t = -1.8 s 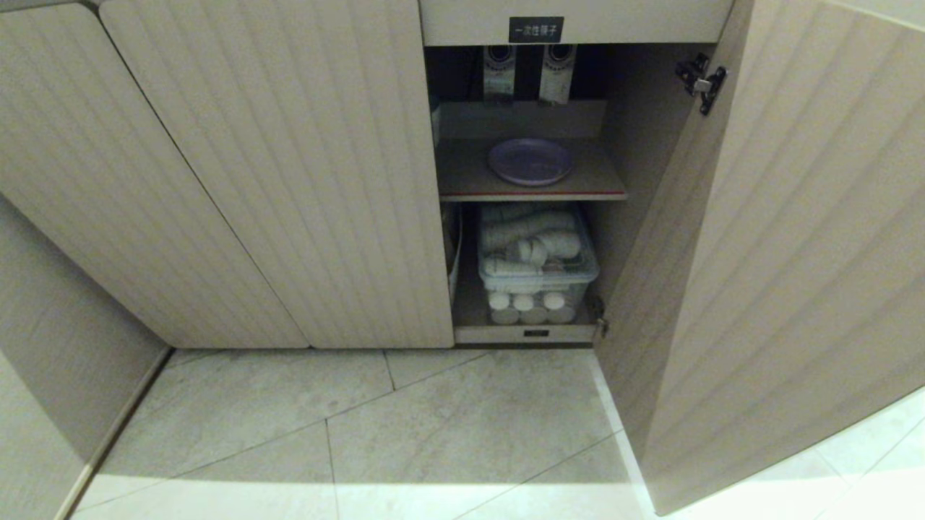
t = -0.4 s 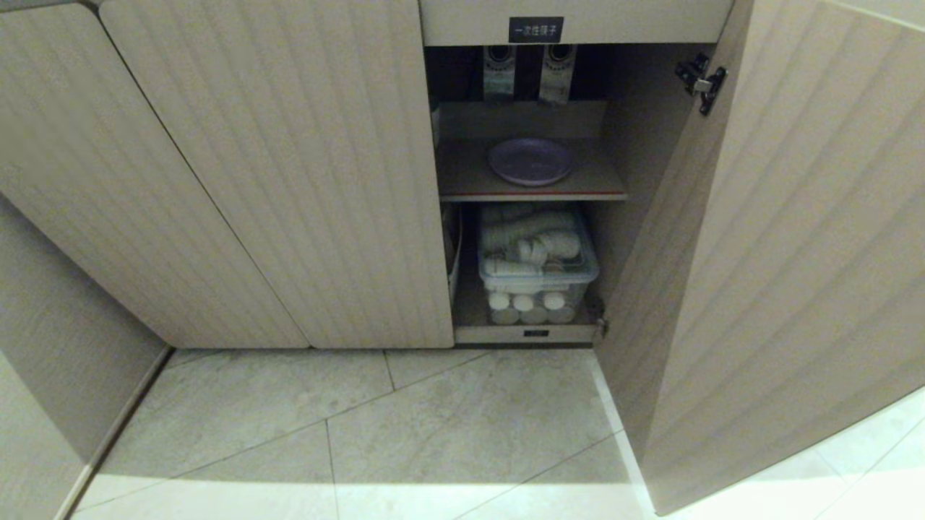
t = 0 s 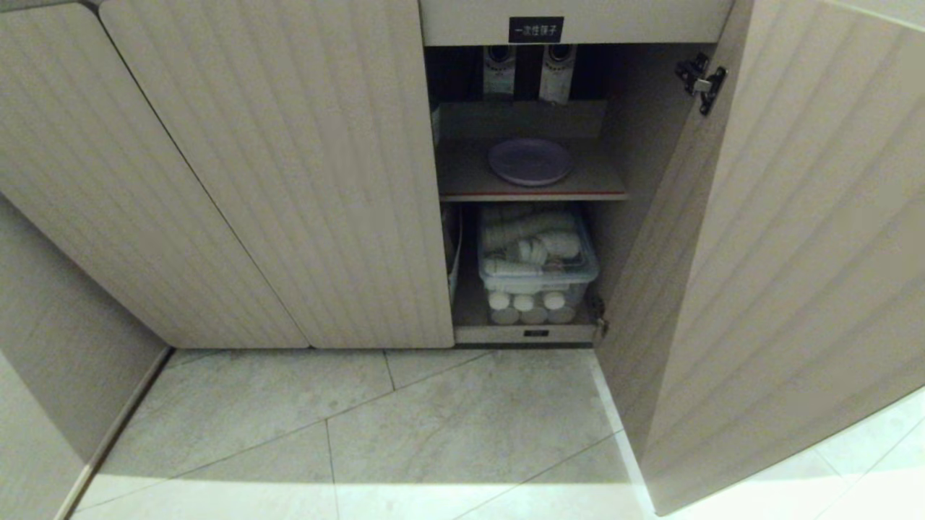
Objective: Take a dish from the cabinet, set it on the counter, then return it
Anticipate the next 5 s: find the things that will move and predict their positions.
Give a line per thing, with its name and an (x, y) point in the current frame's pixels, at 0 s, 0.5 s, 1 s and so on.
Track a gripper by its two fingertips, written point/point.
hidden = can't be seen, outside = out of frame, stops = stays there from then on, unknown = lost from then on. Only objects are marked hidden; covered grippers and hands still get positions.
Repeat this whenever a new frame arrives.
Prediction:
purple plate: (530, 162) (530, 162) (530, 162) (530, 162) (530, 162) (530, 162) (530, 162) (530, 162) (530, 162) (524, 162) (559, 162)

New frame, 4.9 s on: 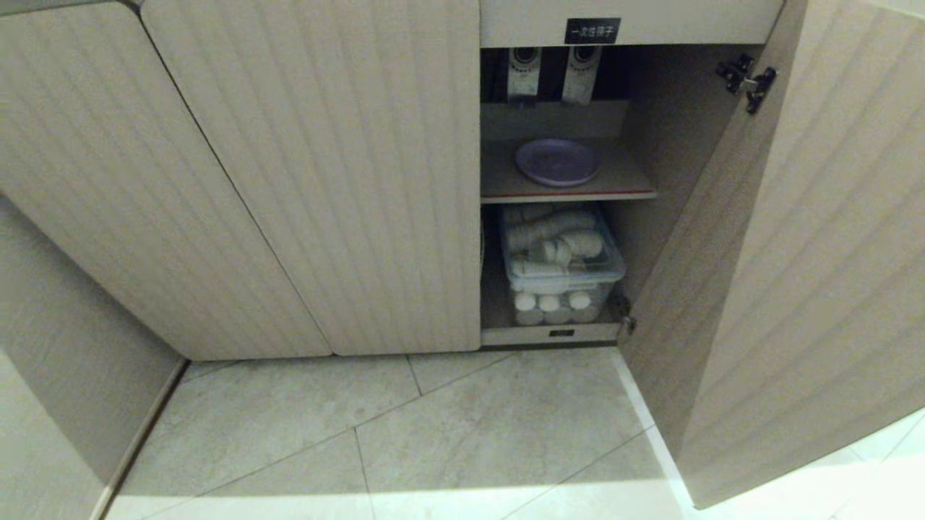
purple plate: (556, 162) (578, 161) (588, 160) (588, 160) (588, 160) (588, 160) (601, 183) (615, 209) (631, 239) (636, 247) (636, 247)

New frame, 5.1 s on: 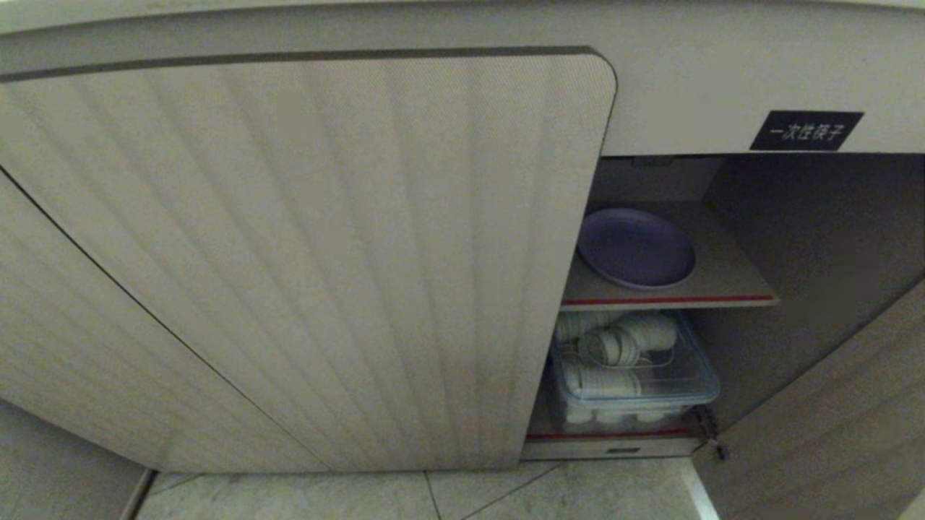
robot's right gripper: outside outside outside outside outside outside (920, 442)/(924, 441) (857, 398)/(859, 397) (773, 370)/(775, 369) (740, 350)/(743, 350) (721, 324)/(723, 324)

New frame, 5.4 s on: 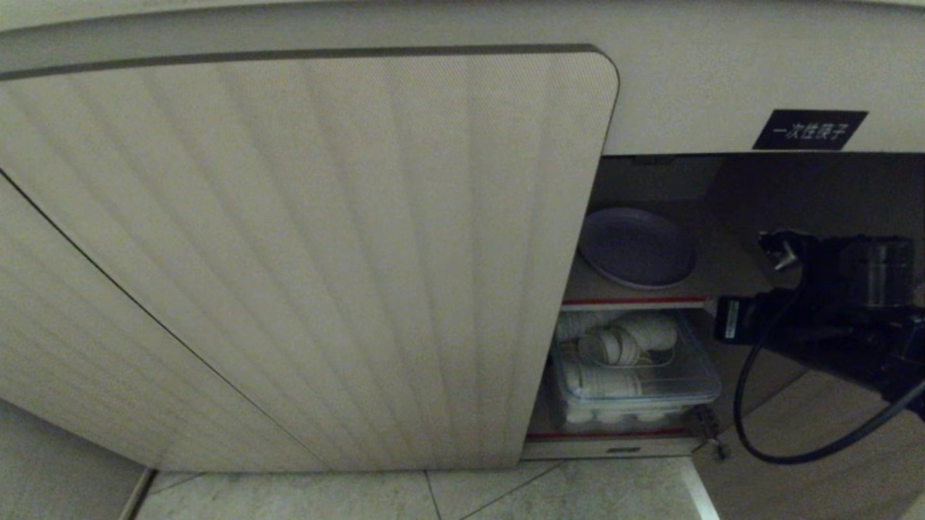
robot's right gripper: (708, 306)/(711, 306) (709, 287)/(711, 288) (708, 283)/(711, 283) (695, 281)/(723, 285) (683, 277)/(735, 284) (678, 272)/(741, 281) (677, 271)/(744, 282) (674, 266)/(740, 278) (667, 263)/(731, 275) (663, 267)/(727, 282) (660, 262)/(724, 275)

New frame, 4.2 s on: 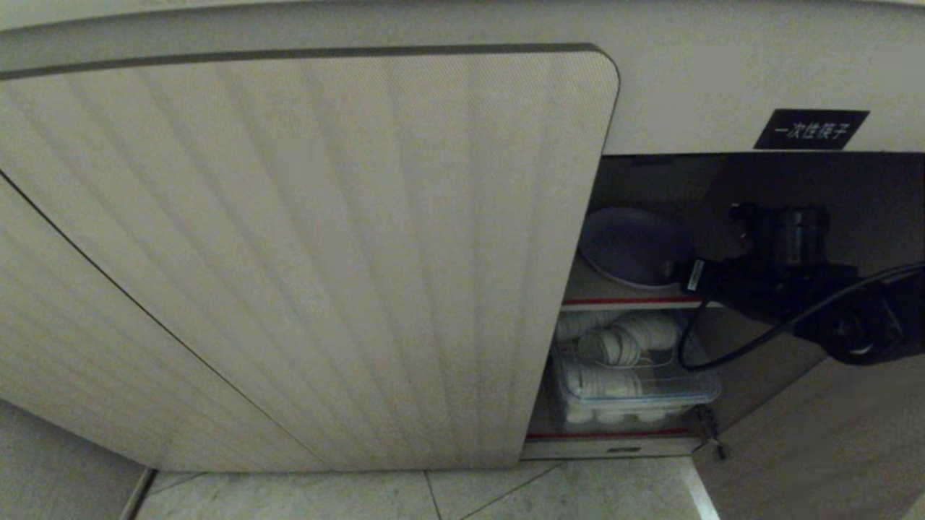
robot's right gripper: (665, 267)/(729, 280) (662, 266)/(725, 279) (660, 259)/(723, 273) (660, 260)/(723, 273) (660, 261)/(723, 275) (660, 259)/(722, 276) (659, 262)/(721, 279) (658, 259)/(718, 278) (657, 255)/(718, 274) (656, 256)/(716, 274) (662, 258)/(708, 272)

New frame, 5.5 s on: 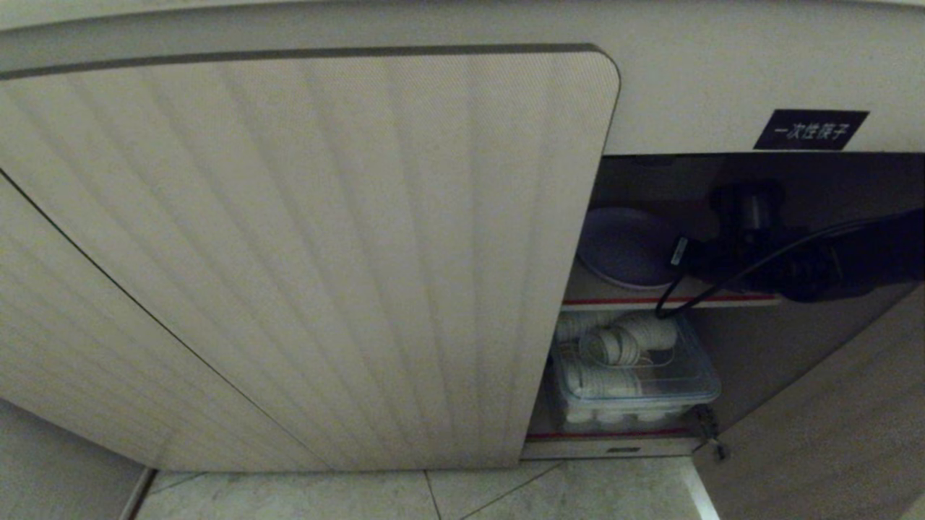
purple plate: (633, 248) (633, 249) (634, 251) (639, 258) (644, 264) (649, 270) (657, 279) (658, 278) (663, 282) (661, 297) (664, 315)
robot's right gripper: (683, 263)/(687, 264) (686, 264)/(691, 266) (690, 268)/(694, 269) (697, 277)/(701, 278) (704, 280)/(707, 282) (709, 284)/(713, 286) (717, 295)/(721, 297) (719, 293)/(723, 295) (725, 300)/(729, 302) (728, 314)/(732, 316) (731, 329)/(735, 331)

